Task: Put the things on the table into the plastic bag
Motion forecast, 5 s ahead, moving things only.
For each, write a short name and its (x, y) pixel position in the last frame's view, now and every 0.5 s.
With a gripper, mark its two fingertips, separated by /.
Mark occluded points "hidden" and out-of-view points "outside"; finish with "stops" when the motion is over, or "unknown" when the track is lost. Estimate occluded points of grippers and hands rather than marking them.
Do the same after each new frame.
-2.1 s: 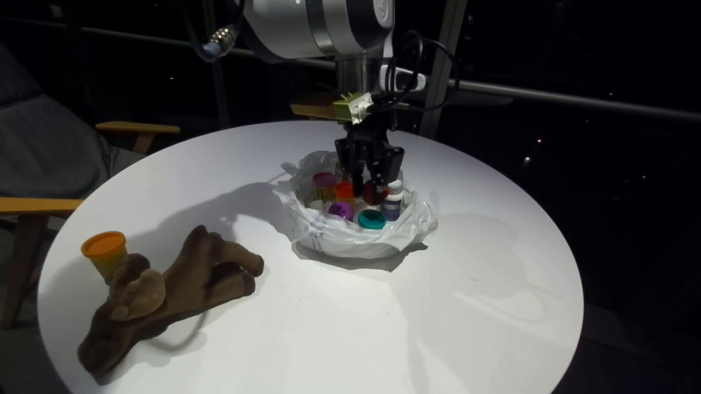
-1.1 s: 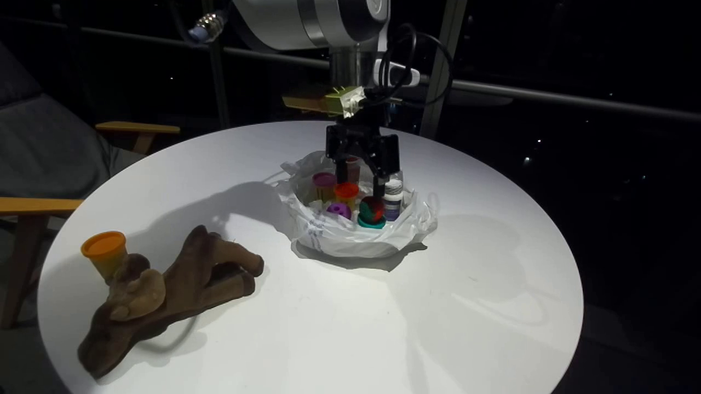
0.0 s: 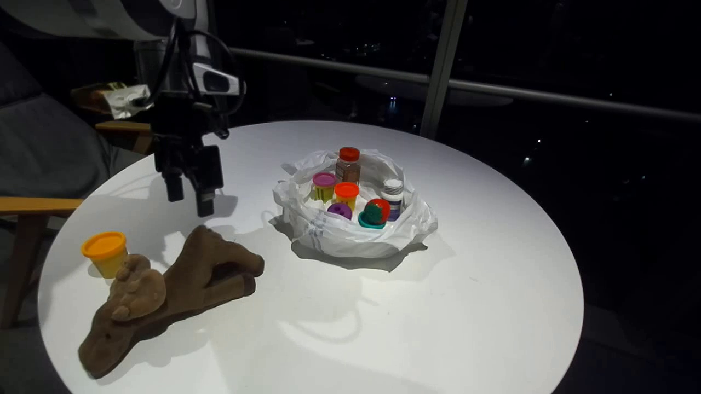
yellow tub with orange lid: (107, 255) (107, 255) (107, 255) (107, 255) (167, 208) (231, 158) (290, 117) (316, 131) (342, 145) (359, 158) (367, 167)
gripper: (207, 214)/(179, 201) (172, 242)/(136, 226) (142, 248)/(104, 229) (130, 255)/(91, 235) (125, 259)/(103, 247) (189, 184)/(167, 178) (316, 110)/(294, 110) (353, 131)/(332, 130) (367, 143)/(348, 140) (369, 162)/(353, 155) (379, 166)/(365, 158)

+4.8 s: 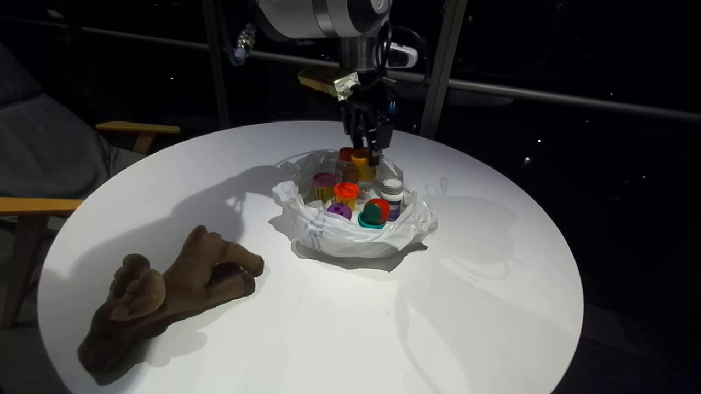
yellow tub with orange lid: (364, 165) (372, 171) (380, 180) (380, 188) stops
gripper: (375, 166)/(361, 158) (382, 171)/(370, 162) (390, 184)/(379, 174) (391, 167)/(371, 150) (358, 113)/(334, 102) (297, 126)/(262, 122) (262, 195)/(210, 196) (244, 265)/(180, 262) (237, 266)/(170, 263) (217, 261)/(155, 256) (208, 265)/(185, 263)

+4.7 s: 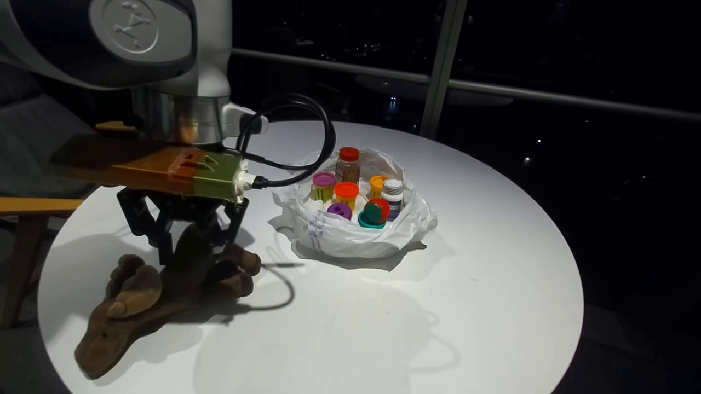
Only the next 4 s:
brown plush moose: (164, 296) (182, 289) (252, 196) (327, 95) (363, 136) (352, 169) (347, 178) stops
gripper: (212, 264)/(167, 260) (209, 258)/(201, 257) (243, 142)/(238, 143) (326, 61)/(322, 64) (370, 118)/(366, 120) (353, 147)/(350, 149) (353, 151)/(337, 161) (333, 90)/(291, 106) (275, 52)/(211, 63)

